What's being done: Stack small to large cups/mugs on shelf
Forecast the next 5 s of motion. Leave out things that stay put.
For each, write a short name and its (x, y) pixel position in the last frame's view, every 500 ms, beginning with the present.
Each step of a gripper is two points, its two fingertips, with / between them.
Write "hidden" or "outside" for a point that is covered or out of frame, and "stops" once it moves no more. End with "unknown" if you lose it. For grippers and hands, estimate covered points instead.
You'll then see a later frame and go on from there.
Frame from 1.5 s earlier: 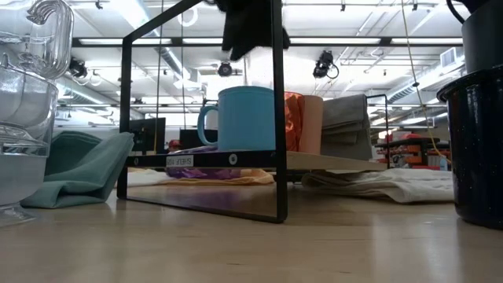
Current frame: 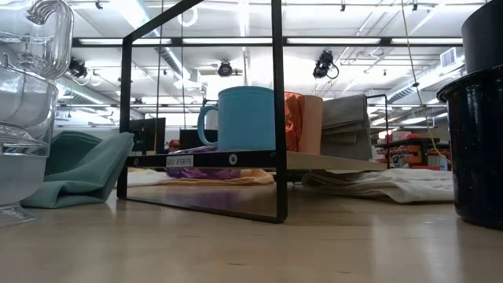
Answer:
robot's left gripper: outside outside outside outside outside outside outside outside outside (74, 12)/outside (78, 11)/outside

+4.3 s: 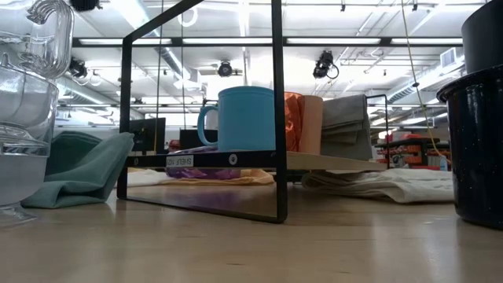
clear glass mug with handle: (24, 67) (24, 67) (22, 67) (13, 67) (10, 67) (6, 55) (14, 28) (17, 14) (68, 7) (112, 5) (144, 12)
clear footed glass cup: (17, 145) (17, 145) (16, 145) (9, 144) (6, 143) (2, 132) (9, 146) stops
robot's left gripper: outside (80, 13)/outside (78, 24)/outside (56, 40)/(25, 19) (49, 35)/(35, 26) (38, 24)/(24, 14) outside outside outside outside outside

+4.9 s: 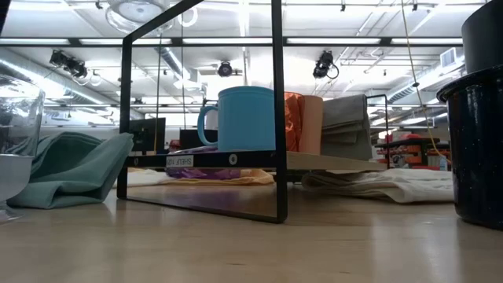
clear glass mug with handle: (139, 11) (164, 14) (184, 27) (209, 67) (235, 110) (239, 108) stops
robot's left gripper: outside outside outside (223, 6)/(221, 3) (222, 4)/(221, 3) outside (233, 25)/outside (222, 51)/(234, 32) (224, 58)/(235, 45) (224, 69)/(235, 57) (225, 71)/(237, 59)

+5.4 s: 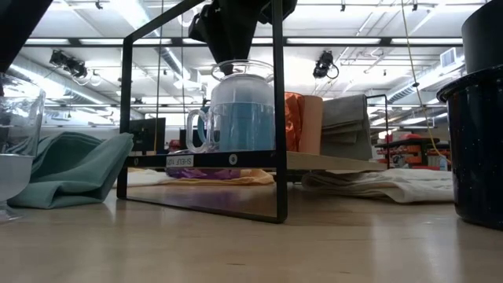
clear glass mug with handle: (239, 108) (239, 108) (238, 107) (234, 105) (228, 105) (208, 106) (185, 106) (183, 107) (191, 110) (197, 112) (199, 113)
robot's left gripper: (224, 71)/(238, 57) (224, 85)/(237, 73) (226, 83)/(232, 78) (228, 78)/(228, 78) (218, 64)/(218, 64) (232, 30)/(232, 30) (219, 28)/(221, 21) (198, 73)/(199, 71) (202, 81)/(202, 81) (205, 84)/(206, 83) (203, 79)/(203, 79)

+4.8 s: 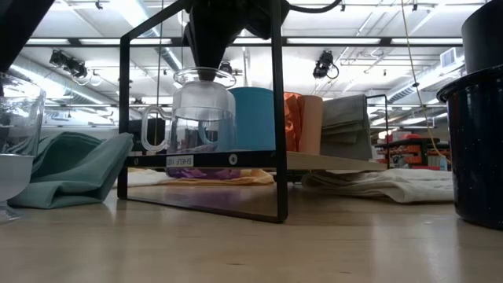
robot's left gripper: (203, 82)/(203, 81) (205, 64)/(205, 64) outside outside outside outside outside outside outside outside outside

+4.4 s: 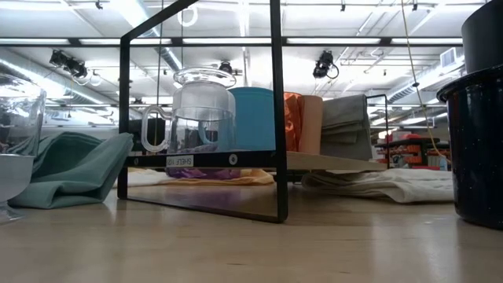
clear glass mug with handle: (199, 113) (199, 113) (199, 113) (199, 113) (199, 113) (199, 113) (199, 113) (200, 112) (202, 110) (207, 108) (211, 106)
wooden shelf with black frame: (251, 138) (251, 138) (251, 138) (251, 138) (251, 138) (251, 138) (251, 138) (251, 138) (251, 137) (246, 137) (241, 137)
robot's left gripper: outside outside outside outside (204, 57)/(204, 57) (194, 64)/(194, 64) (200, 71)/(200, 71) (192, 87)/(192, 87) (161, 120)/(161, 120) (163, 117)/(163, 117) (179, 65)/(179, 65)

